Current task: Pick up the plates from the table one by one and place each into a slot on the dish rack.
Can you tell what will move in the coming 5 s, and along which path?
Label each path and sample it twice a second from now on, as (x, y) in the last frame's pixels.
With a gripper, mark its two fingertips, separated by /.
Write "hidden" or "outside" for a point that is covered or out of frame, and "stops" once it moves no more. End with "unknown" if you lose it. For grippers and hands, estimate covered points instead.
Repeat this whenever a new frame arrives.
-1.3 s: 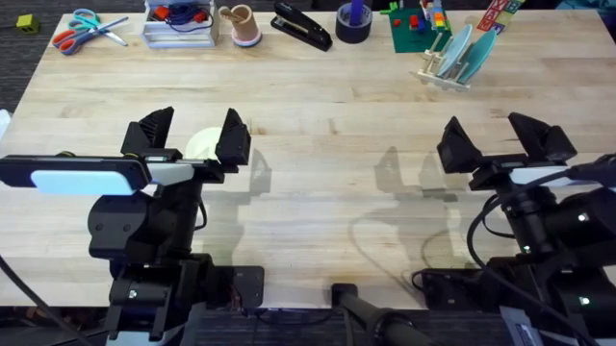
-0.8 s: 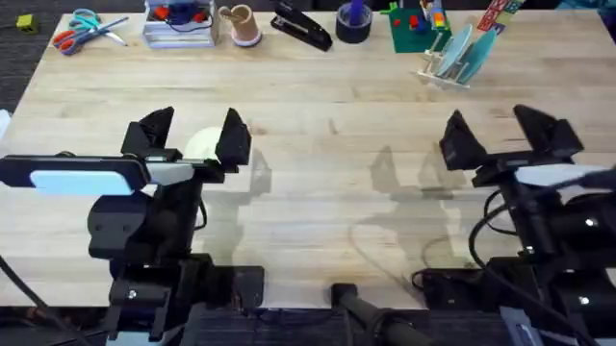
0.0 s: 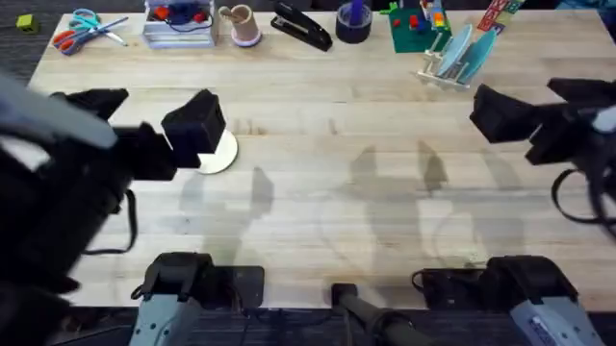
robot's left gripper: (125, 89)/(197, 88) (155, 100)/(216, 98) (187, 102)/(187, 102) (182, 115)/(182, 115) (182, 125)/(182, 125) (179, 133)/(179, 133) (186, 138)/(186, 138) (184, 139)/(184, 139) (194, 145)/(194, 145) stops
robot's right gripper: (487, 87)/(552, 83) (461, 101)/(516, 99) (460, 102)/(514, 101) (460, 102)/(514, 101) (460, 102)/(514, 101) (460, 102)/(514, 101) (460, 101)/(514, 99) (460, 98)/(515, 96) (460, 98)/(515, 96) (460, 91)/(513, 94) (401, 97)/(441, 106)

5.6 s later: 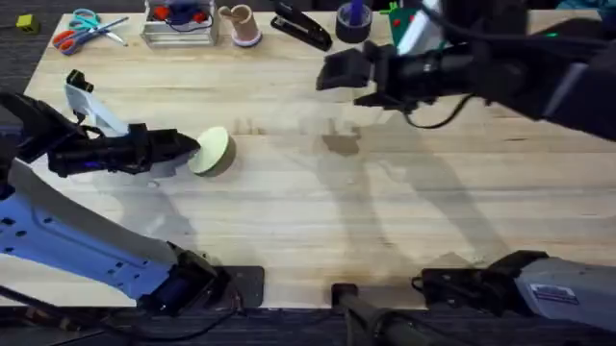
pale yellow-green plate: (208, 150) (208, 150) (208, 150) (208, 150) (208, 150) (208, 150) (213, 148) (218, 146) (249, 102) (310, 68) (398, 62)
robot's left gripper: (195, 143)/(195, 143) (195, 143)/(195, 143) (195, 143)/(195, 143) (195, 143)/(195, 143) (195, 143)/(195, 143) (195, 143)/(195, 143) (195, 143)/(195, 143) (196, 144)/(196, 144) (190, 133)/(190, 133) (202, 93)/(202, 93) (247, 64)/(247, 64)
robot's right gripper: (322, 85)/(357, 100) (268, 104)/(302, 115) (240, 123)/(274, 134) (205, 132)/(243, 141) (198, 137)/(235, 147) (194, 139)/(225, 147) (216, 148)/(217, 148) (223, 140)/(223, 140) (262, 91)/(263, 91) (324, 60)/(325, 60) (416, 55)/(416, 55)

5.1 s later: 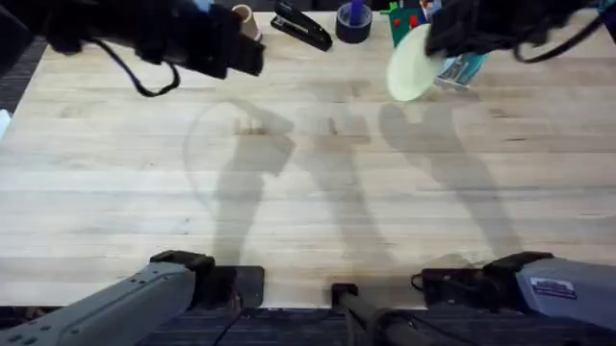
pale yellow-green plate: (417, 62) (485, 41) (531, 27) (552, 7) (538, 5) (534, 3) (520, 6) (501, 10) (490, 25) (478, 41) (470, 54)
robot's left gripper: (256, 62)/(256, 62) (257, 43)/(310, 68) stops
robot's right gripper: (434, 51)/(434, 51) (515, 14)/(515, 14) (566, 1)/(566, 1) outside outside outside outside outside (505, 9)/(505, 9) (496, 17)/(496, 17) (486, 34)/(486, 34)

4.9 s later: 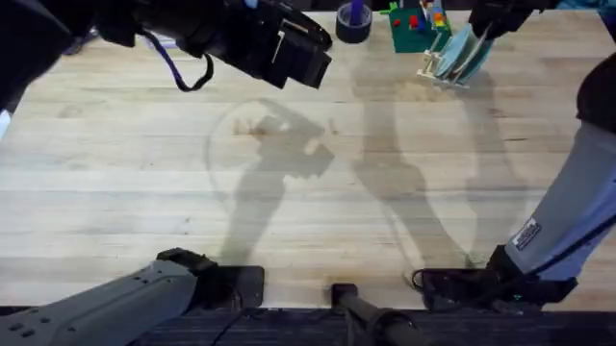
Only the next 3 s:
robot's right gripper: (486, 34)/(486, 34) (483, 33)/(489, 34) (486, 28)/(496, 30) outside outside outside/(581, 5) (474, 91)/(544, 89)

